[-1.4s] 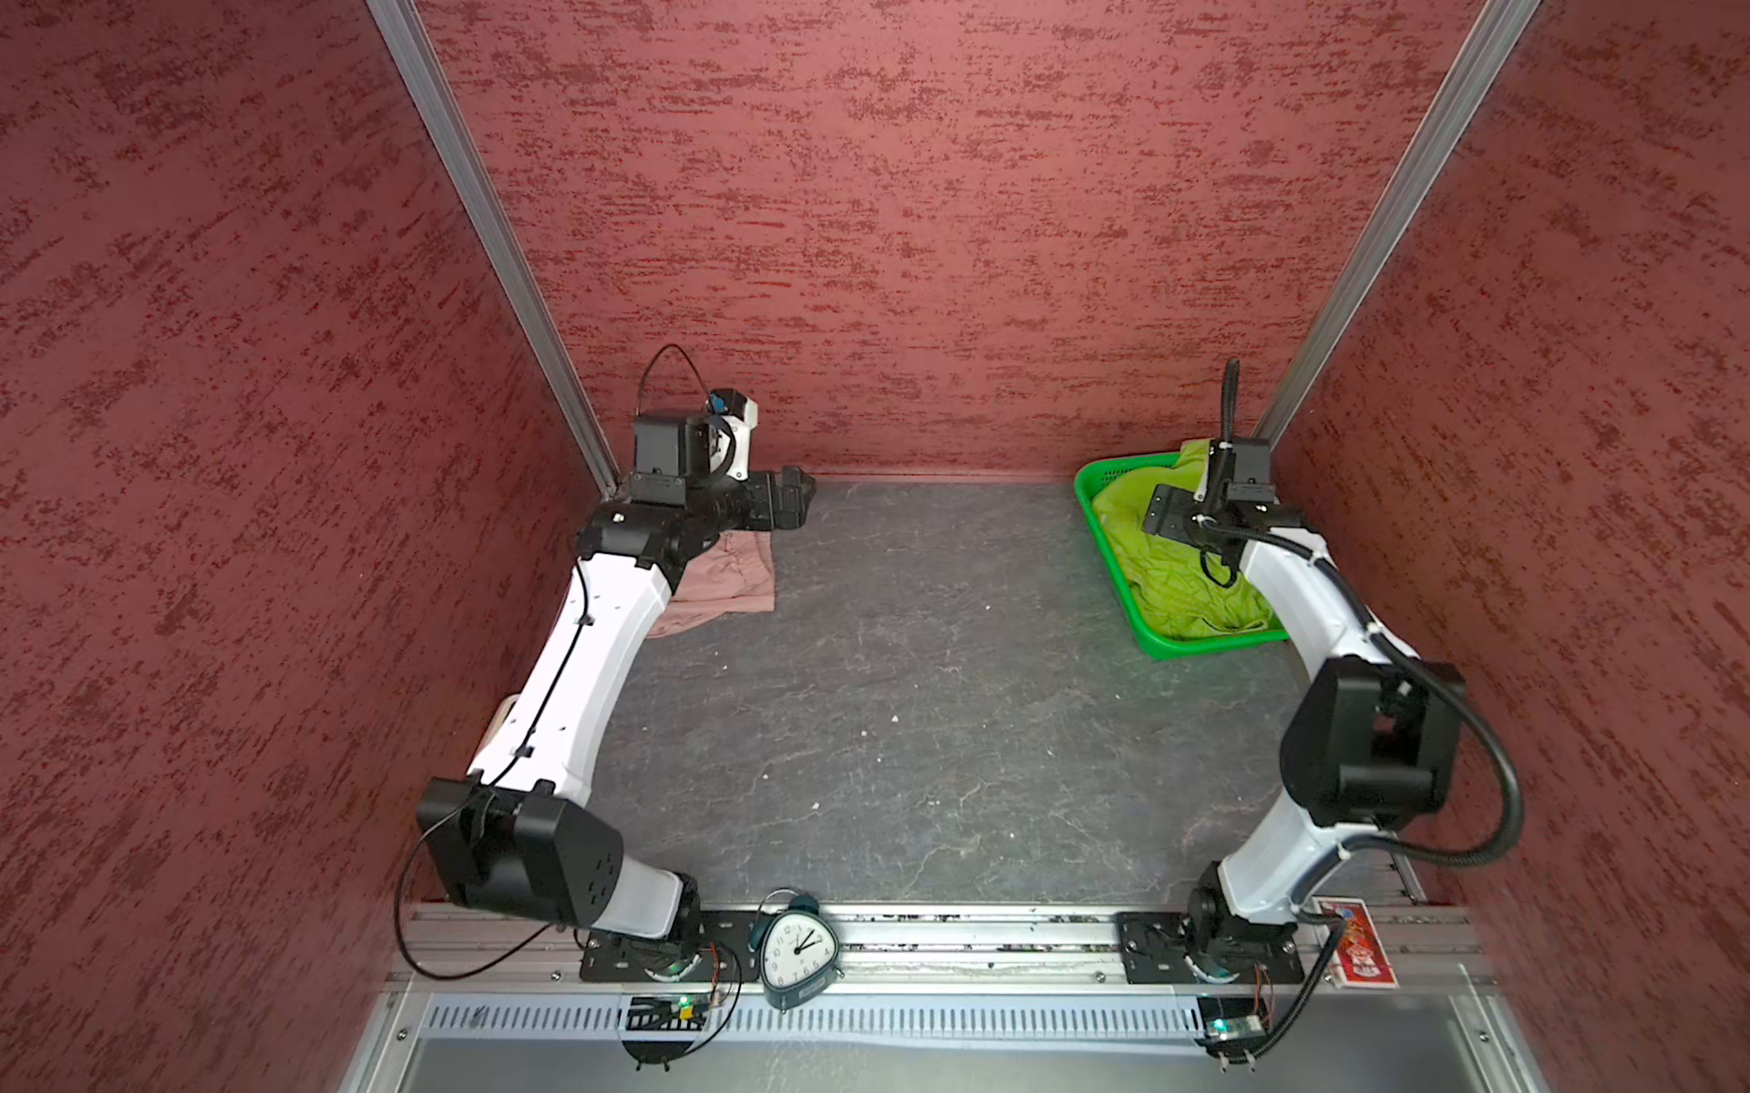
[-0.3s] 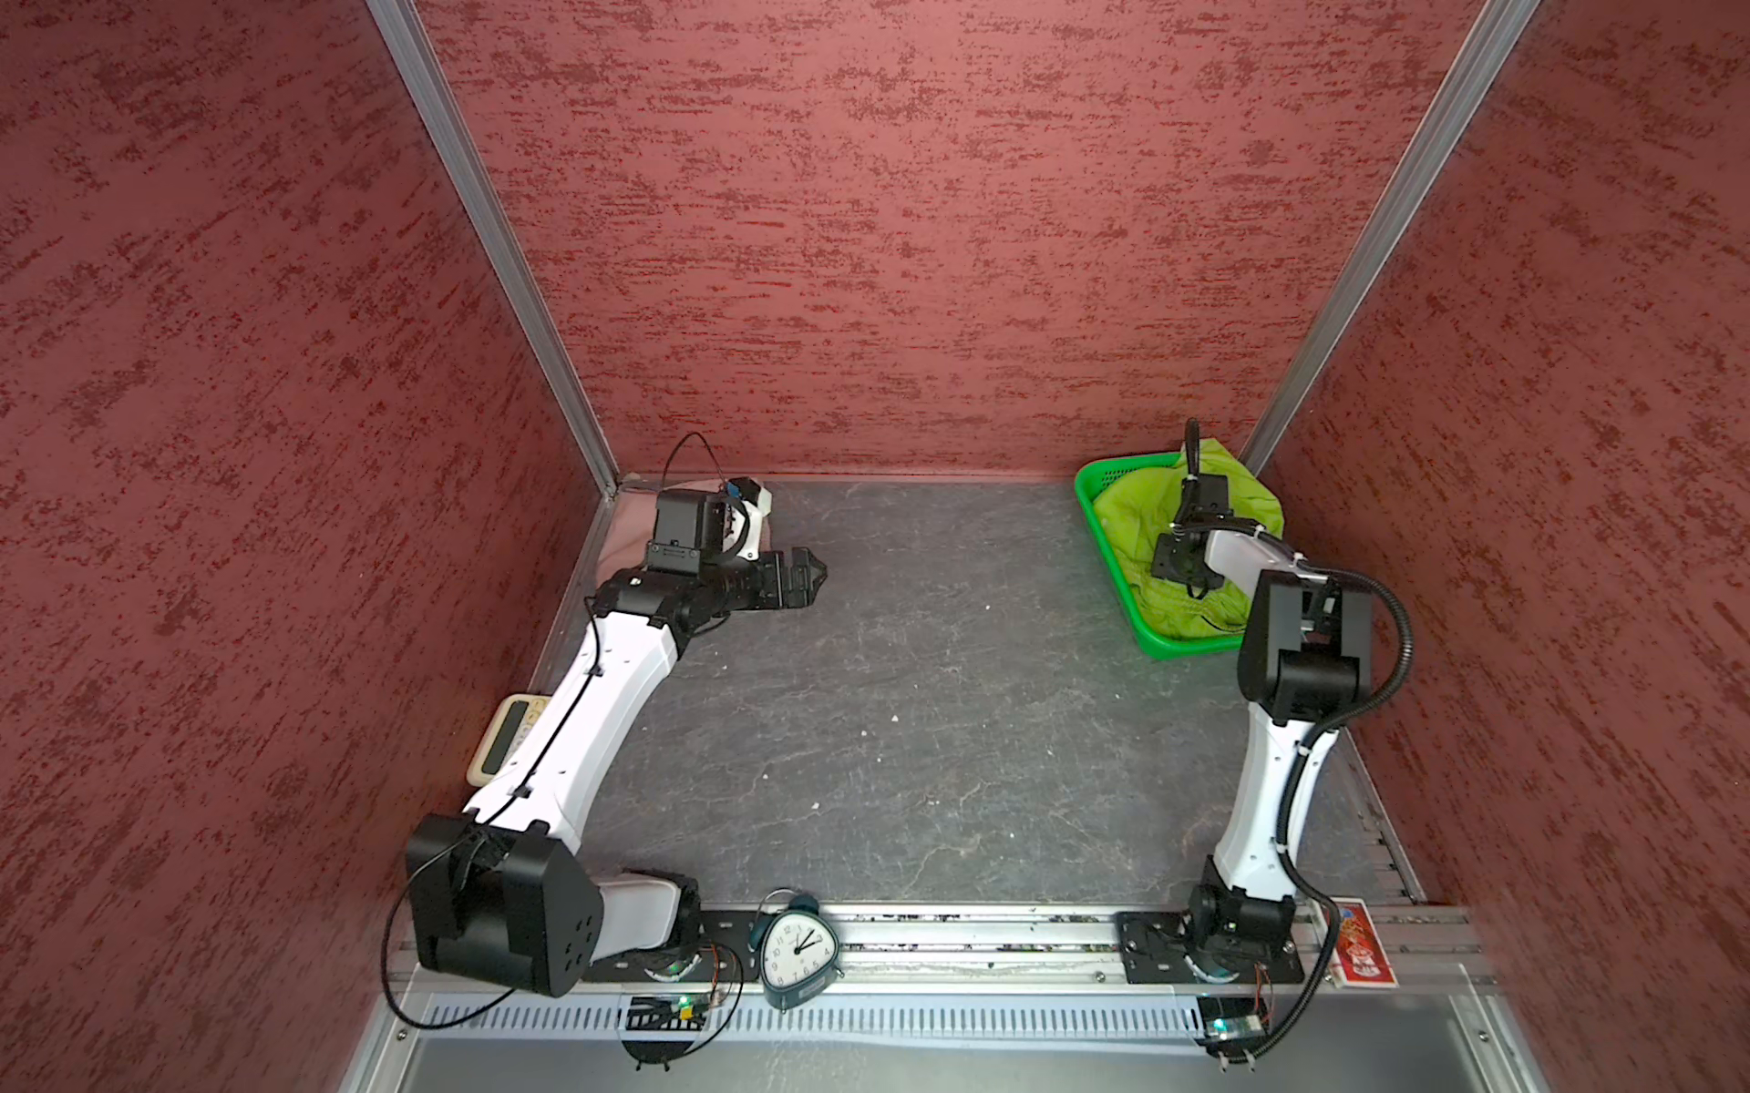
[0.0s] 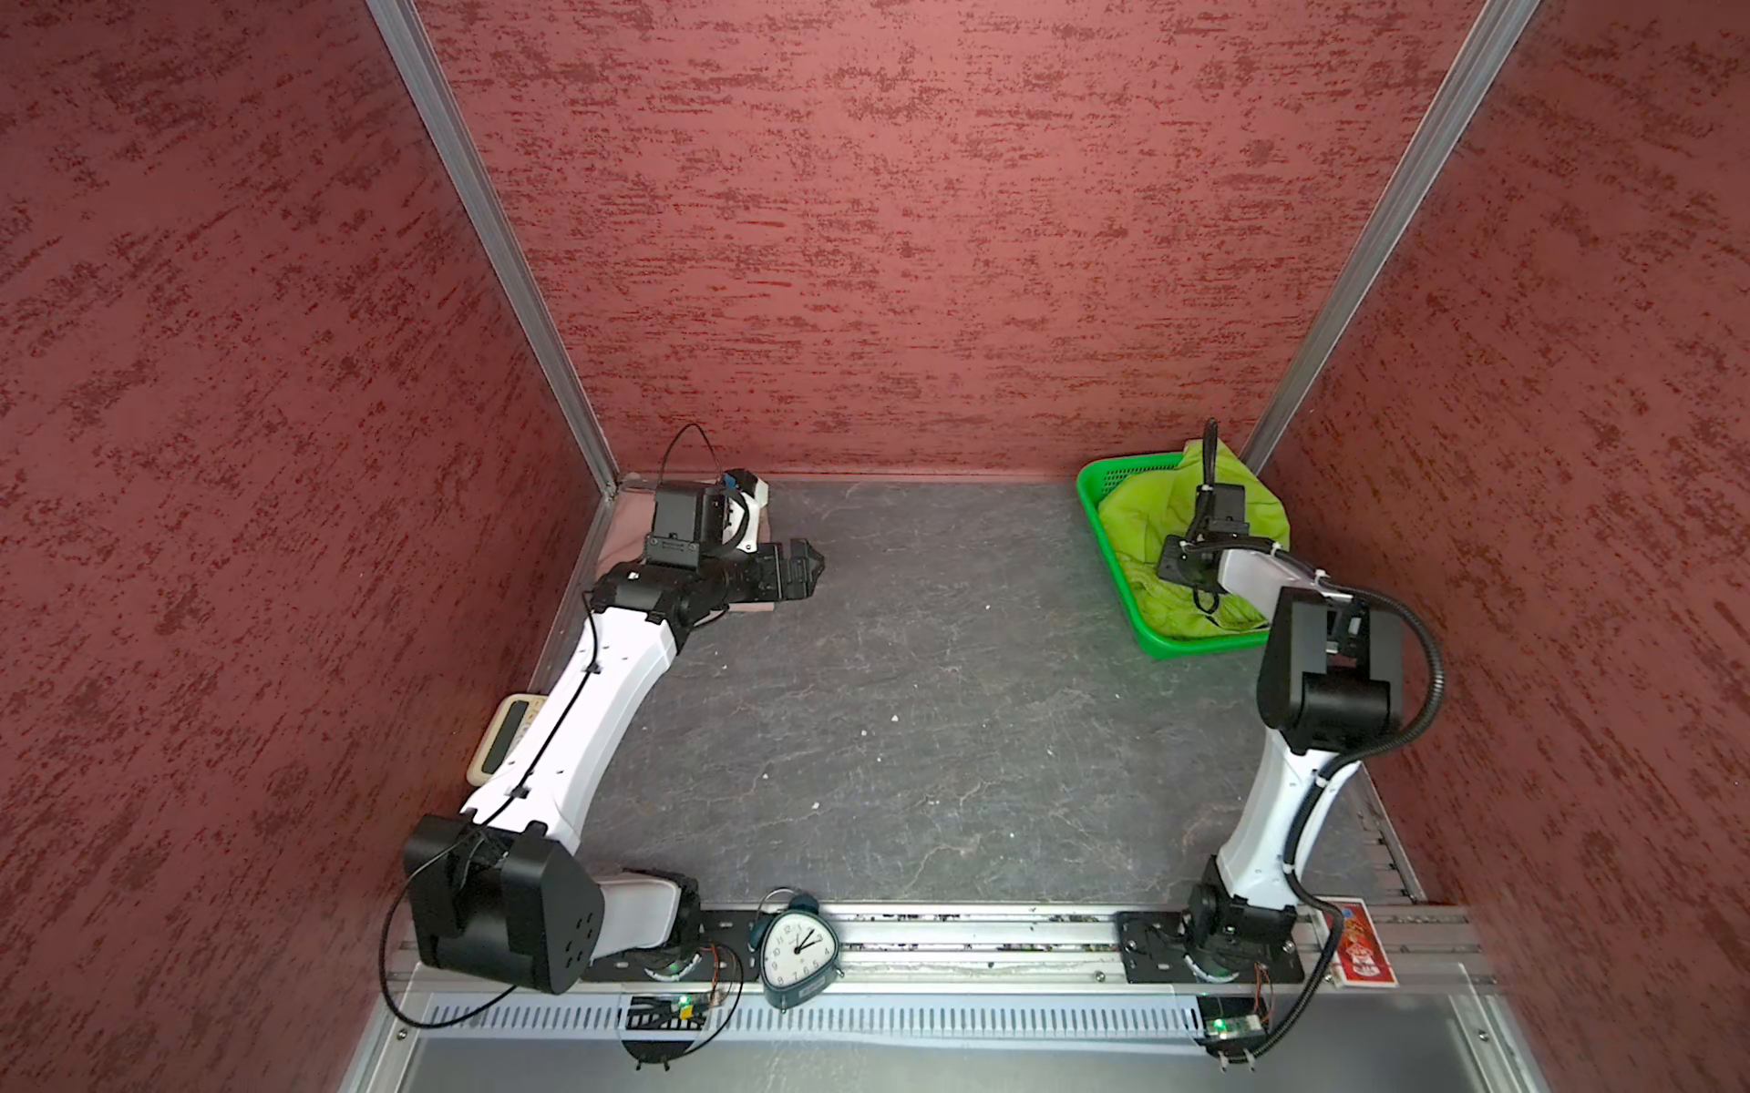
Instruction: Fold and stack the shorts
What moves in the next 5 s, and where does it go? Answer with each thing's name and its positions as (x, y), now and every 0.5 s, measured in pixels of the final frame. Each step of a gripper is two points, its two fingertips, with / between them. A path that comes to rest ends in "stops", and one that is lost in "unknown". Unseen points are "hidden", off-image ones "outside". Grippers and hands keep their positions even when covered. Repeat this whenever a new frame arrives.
lime green shorts: (1195, 544) (1108, 532) (1021, 520) (947, 545) (932, 648) (922, 650) (919, 650) (919, 650) (919, 650) (917, 644) (921, 634)
robot's left gripper: (759, 566)/(822, 563) (769, 563)/(834, 562) (752, 559)/(820, 561) (726, 562)/(800, 569) (771, 598)/(839, 612) (823, 680)/(880, 712) (818, 697)/(879, 727) (830, 698)/(889, 727) (831, 693)/(882, 720) (812, 683)/(865, 710) (838, 671)/(839, 672)
robot's right gripper: (1187, 566)/(1191, 567) (1200, 492)/(1204, 494) (1183, 370)/(1187, 370) (993, 524)/(996, 524) (899, 617)/(930, 612) (1016, 669)/(1060, 666) (1019, 710)/(1054, 711) (1015, 687)/(1028, 688) (1010, 697)/(1023, 697) (1011, 656)/(1012, 656) (1019, 644)/(1020, 644)

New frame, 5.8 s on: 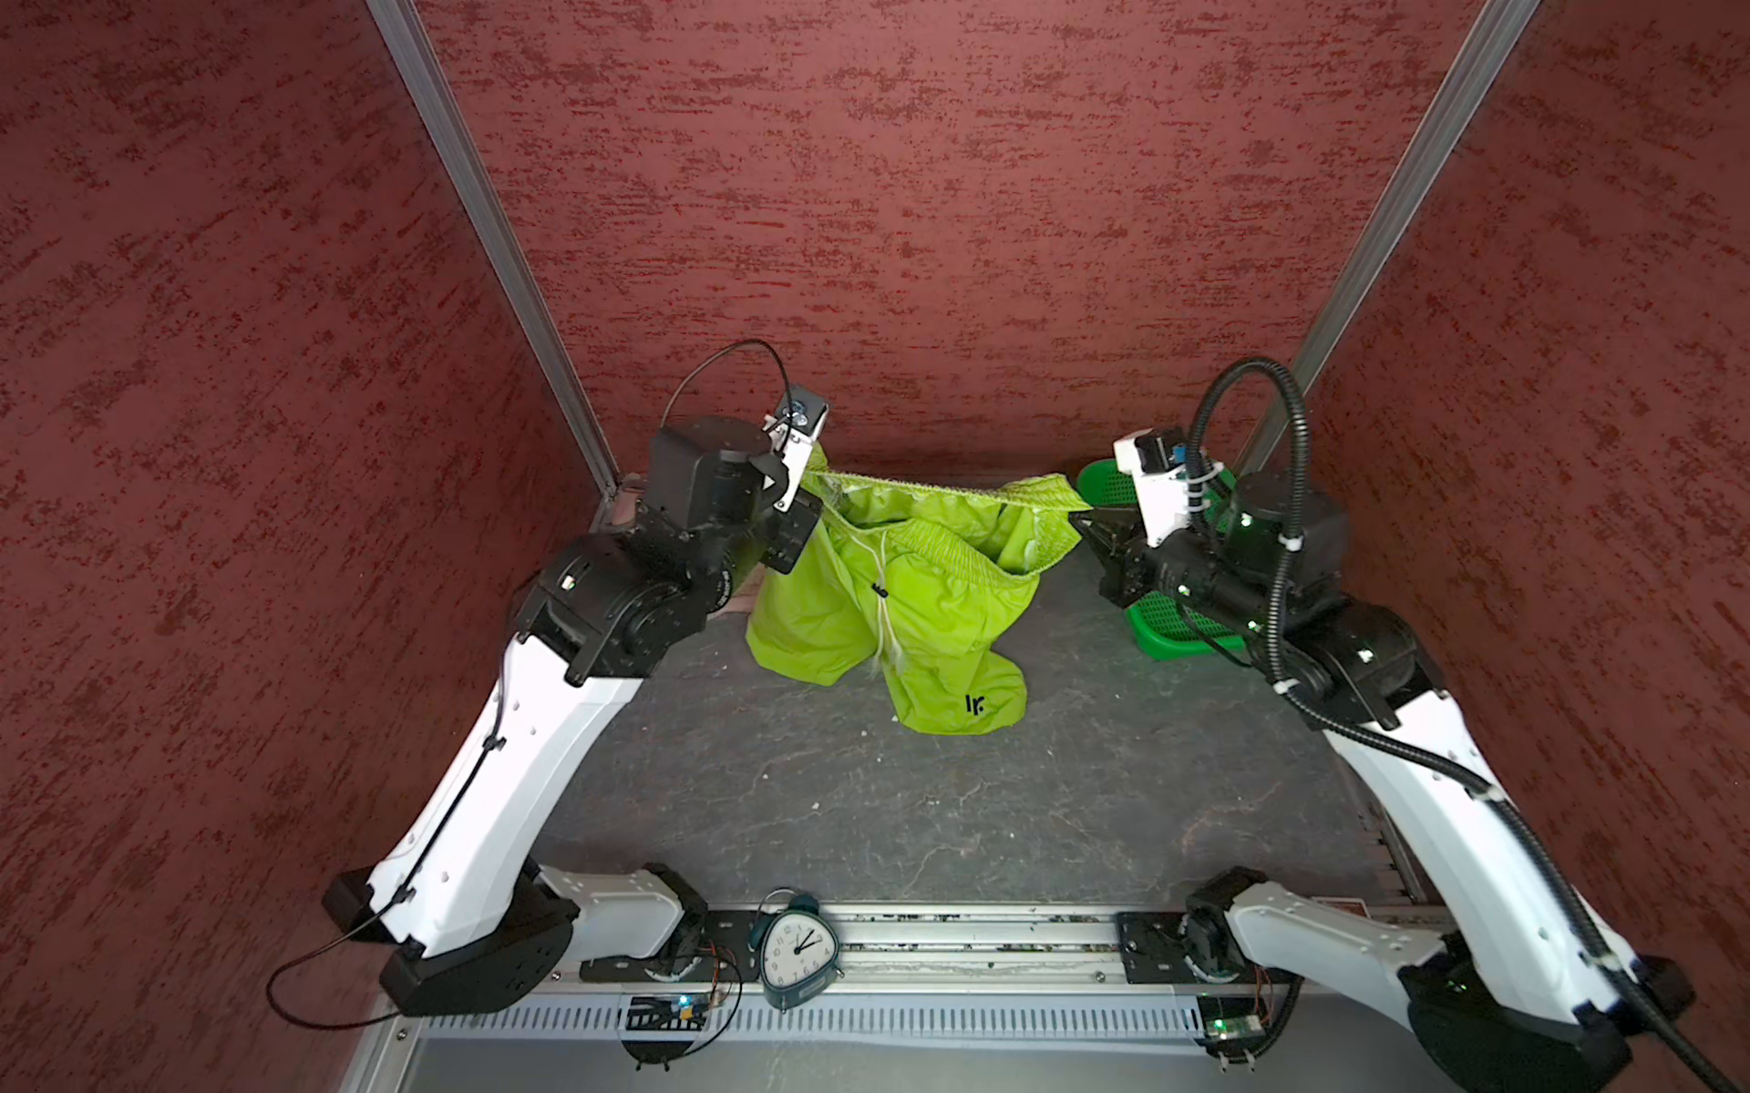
lime green shorts: (913, 585) (915, 653) (916, 680) (916, 680) (914, 678) (911, 673) (908, 669) (908, 669) (935, 648) stops
robot's left gripper: (783, 474)/(784, 475) (790, 588)/(791, 588) (815, 608)/(816, 608) (809, 621)/(810, 621) (793, 609)/(794, 609) (746, 624)/(769, 624) (762, 623)/(830, 637) (771, 614)/(836, 642) (793, 649)/(849, 694) (830, 613)/(868, 670) (818, 589)/(843, 626)
robot's right gripper: (1076, 513)/(1077, 512) (1001, 570)/(1002, 570) (971, 590)/(1010, 585) (971, 610)/(1011, 621) (950, 622)/(970, 625) (951, 553)/(963, 550) (948, 600)/(988, 590) (943, 601)/(979, 593) (963, 563)/(964, 562) stops

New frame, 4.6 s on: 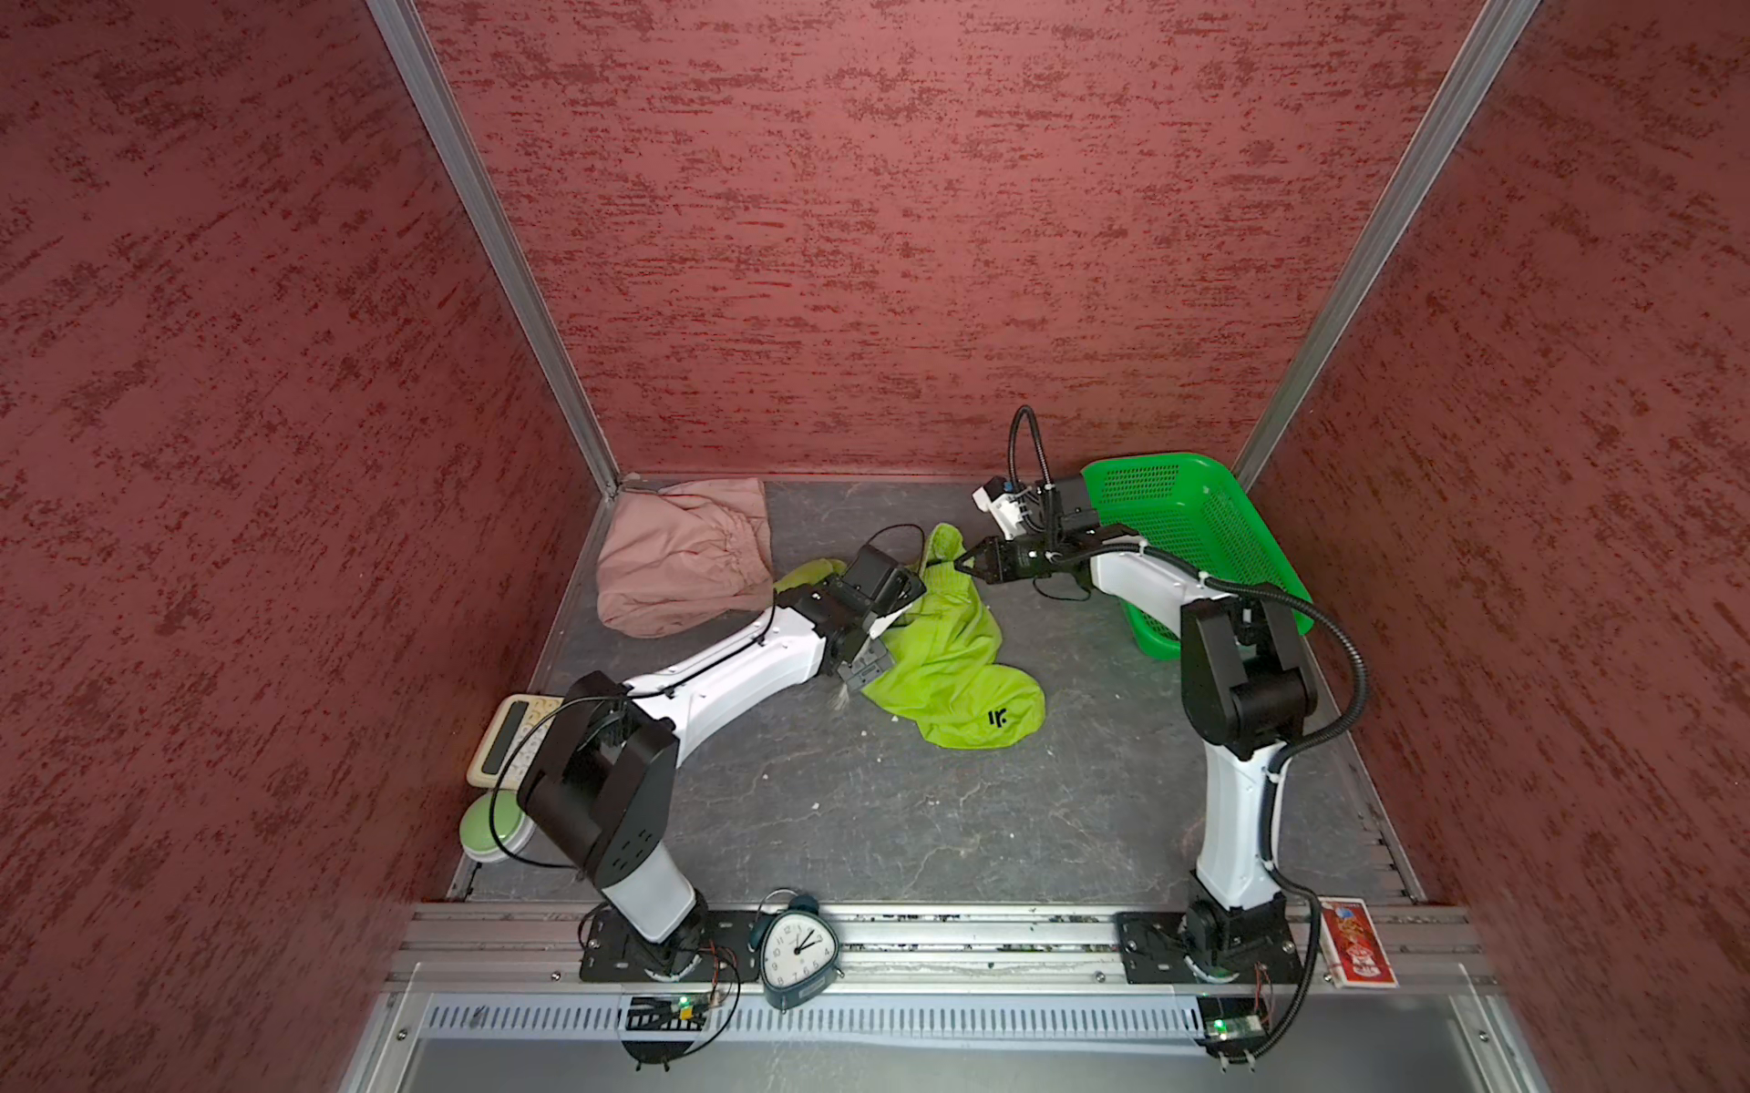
lime green shorts: (932, 650) (930, 649) (927, 648) (920, 598) (911, 536) (898, 527) (905, 635) (905, 683) (902, 686) (912, 670) (927, 644)
robot's left gripper: (826, 601)/(863, 657) (823, 589)/(841, 614) (834, 589)/(835, 591) (842, 540)/(845, 542) (775, 444)/(778, 445) (671, 434)/(676, 436) (773, 502)/(776, 503) (792, 536)/(810, 538) (757, 503)/(821, 509) (773, 536)/(836, 545) (761, 563)/(823, 569)
robot's right gripper: (960, 562)/(961, 562) (956, 568)/(972, 567) (960, 558)/(986, 555) (959, 601)/(977, 599) (1012, 480)/(1016, 479) (1085, 462)/(1088, 459) (1037, 498)/(1041, 497) (979, 528)/(990, 526) (980, 525)/(1026, 521) (1023, 694)/(1070, 698) (1028, 672)/(1028, 672)

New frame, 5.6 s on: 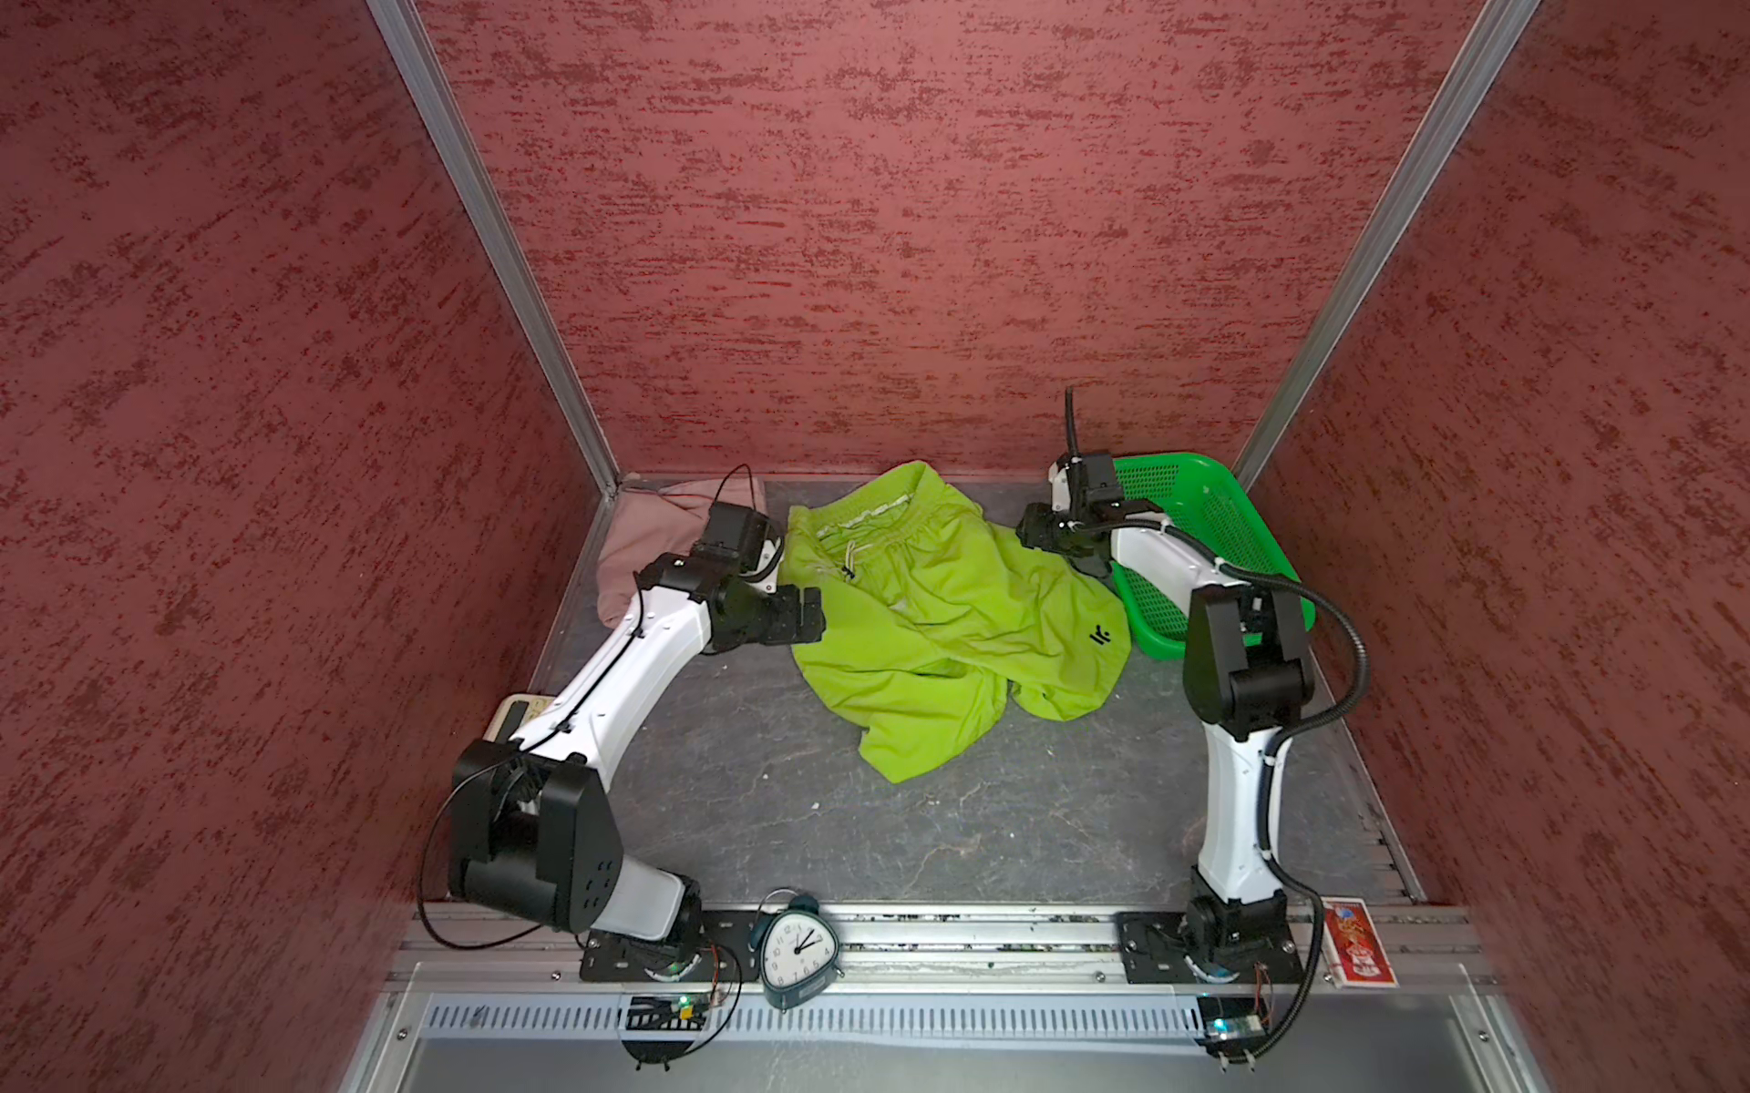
lime green shorts: (946, 612) (941, 612) (941, 612) (932, 615) (934, 619) (935, 624) (938, 626) (934, 636) (918, 667) stops
robot's left gripper: (756, 631)/(821, 625) (752, 509)/(811, 513) (787, 525)/(802, 526) (774, 544)/(775, 544) (737, 624)/(752, 620) (727, 693)/(743, 684) (718, 627)/(774, 604) (765, 623)/(767, 622) (713, 732)/(767, 697) (744, 598)/(803, 579) (780, 629)/(824, 623)
robot's right gripper: (1020, 529)/(1050, 535) (970, 723)/(1012, 716) (921, 779)/(971, 774) (939, 759)/(943, 759) (1035, 767)/(1044, 768) (1034, 764)/(1077, 777) (1010, 790)/(1038, 799) (1051, 780)/(1052, 780) (1087, 759)/(1104, 766) (1051, 695)/(1090, 708) (1044, 695)/(1082, 708)

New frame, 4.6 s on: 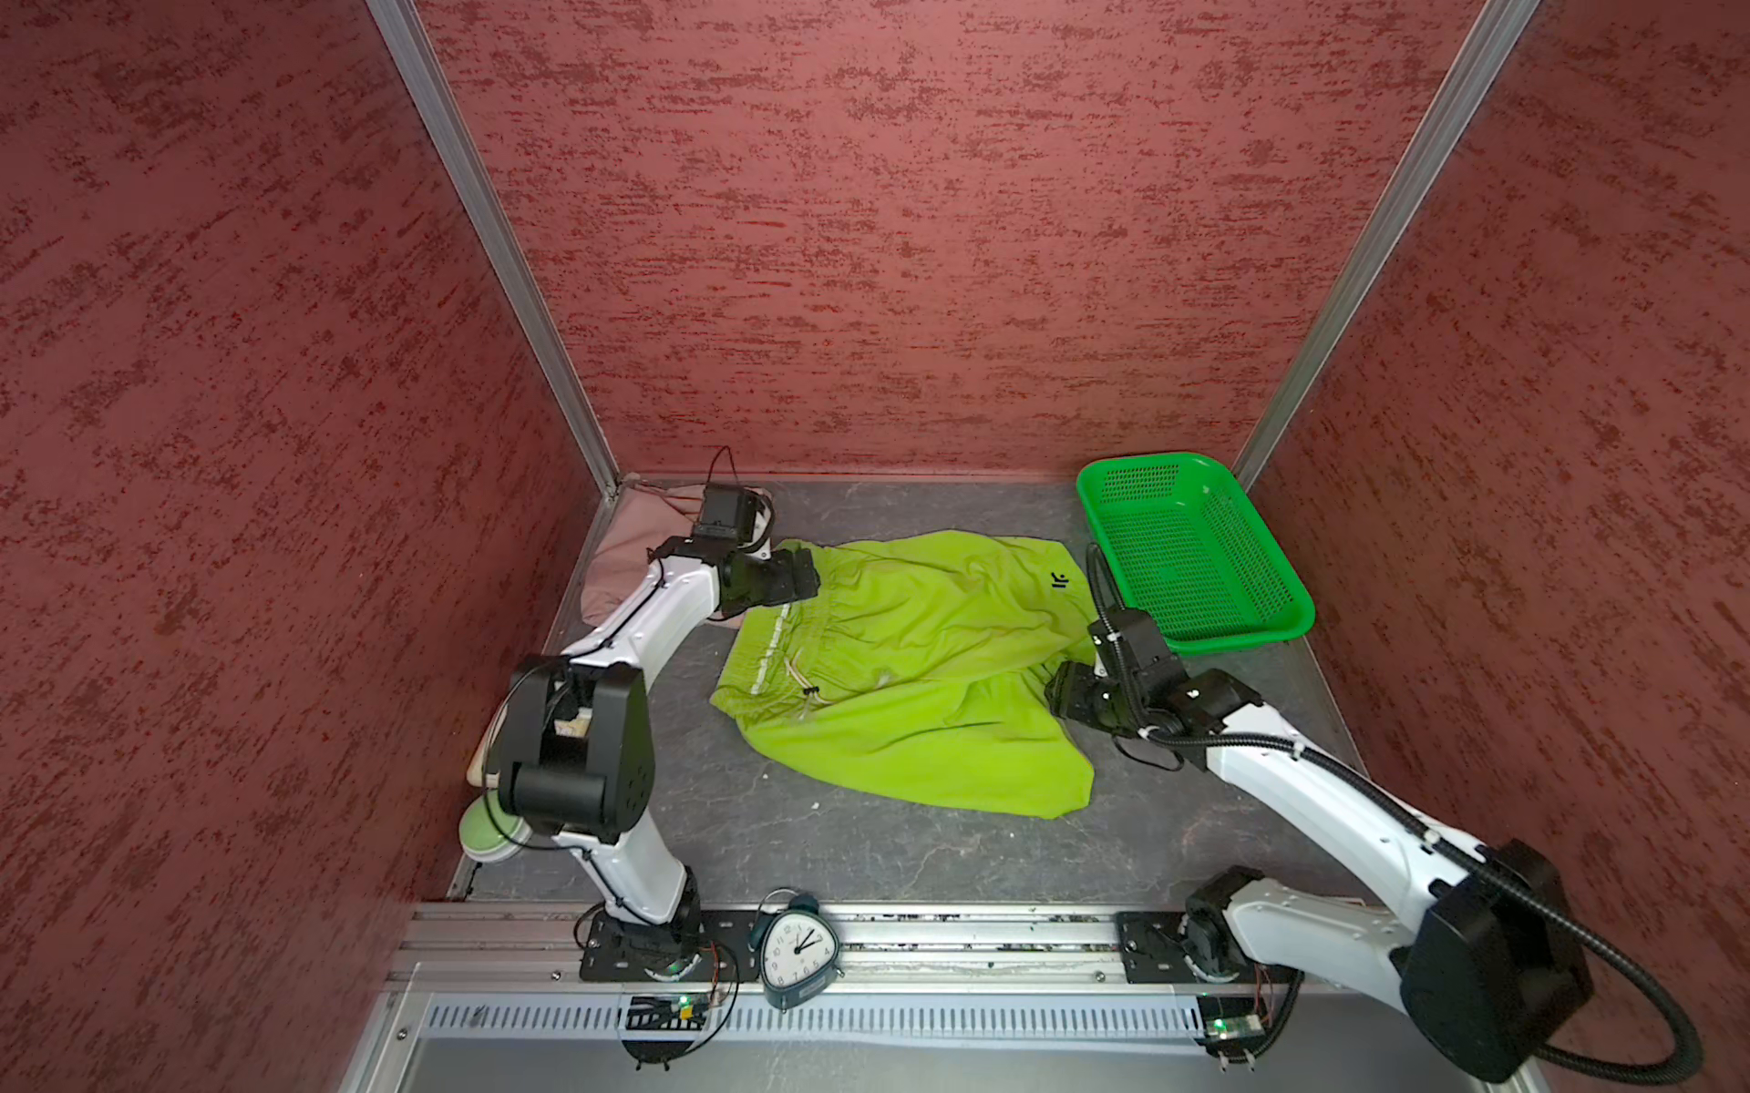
robot's left gripper: (760, 595)/(817, 582) (779, 644)/(825, 639) (793, 671)/(834, 665) (802, 655)/(840, 649) (804, 657)/(841, 651) (822, 663)/(837, 660) (805, 625)/(806, 625) (781, 681)/(831, 674) (813, 684)/(822, 682) (785, 624)/(785, 624) (721, 657)/(776, 654)
robot's right gripper: (1049, 690)/(1088, 702) (1041, 695)/(1079, 708) (1034, 699)/(1071, 712) (1036, 707)/(1074, 720) (1038, 707)/(1076, 721) (1037, 707)/(1075, 721) (1047, 729)/(1090, 745) (1046, 739)/(1092, 755) stops

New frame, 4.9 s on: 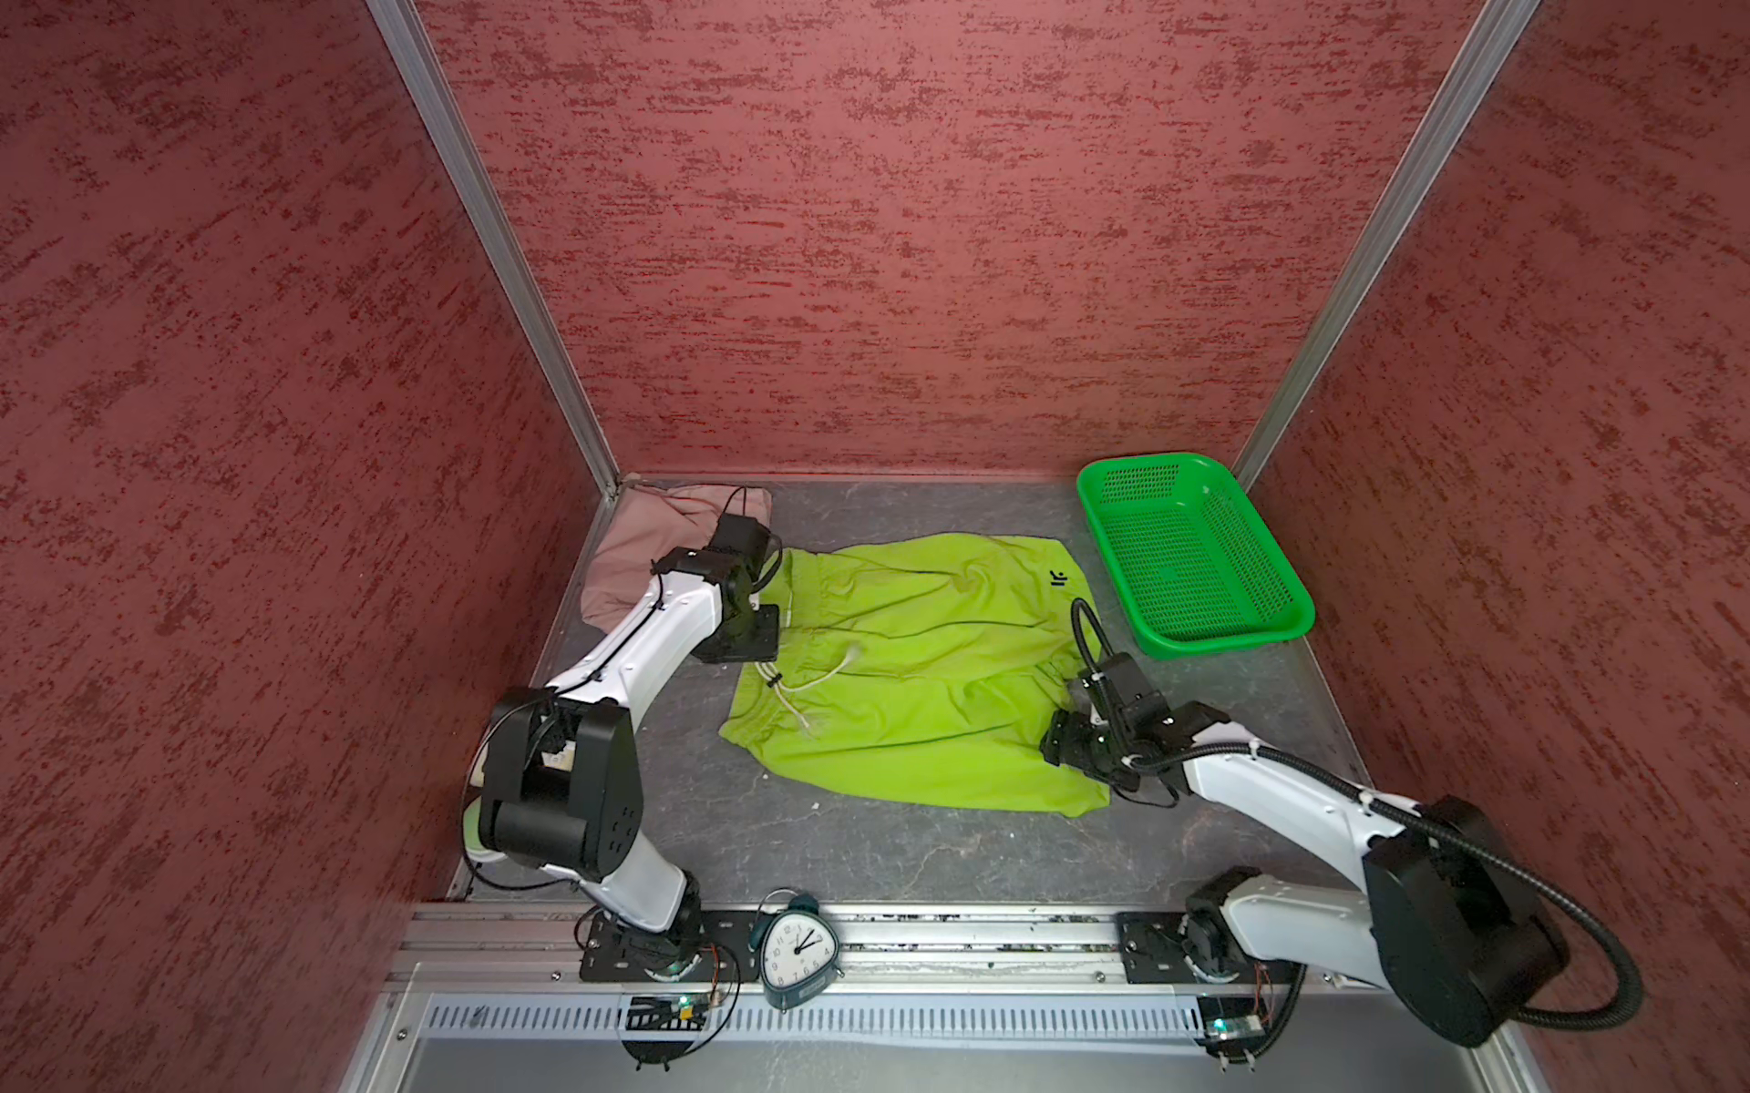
robot's left gripper: (732, 654)/(767, 653) (708, 695)/(745, 674) (735, 740)/(769, 711) (732, 737)/(733, 736) (725, 654)/(775, 624) (777, 600)/(825, 590) (804, 593)/(824, 590) (794, 555)/(795, 555) (783, 567)/(784, 567) stops
robot's right gripper: (1044, 746)/(1093, 764) (1072, 743)/(1122, 770) (1072, 762)/(1116, 791) (1118, 765)/(1119, 766) (1098, 679)/(1147, 705) (1048, 635)/(1097, 650) (1044, 642)/(1091, 656) (1045, 689)/(1094, 706) (1057, 703)/(1107, 722) (1042, 674)/(1076, 686) (1065, 687)/(1066, 687)

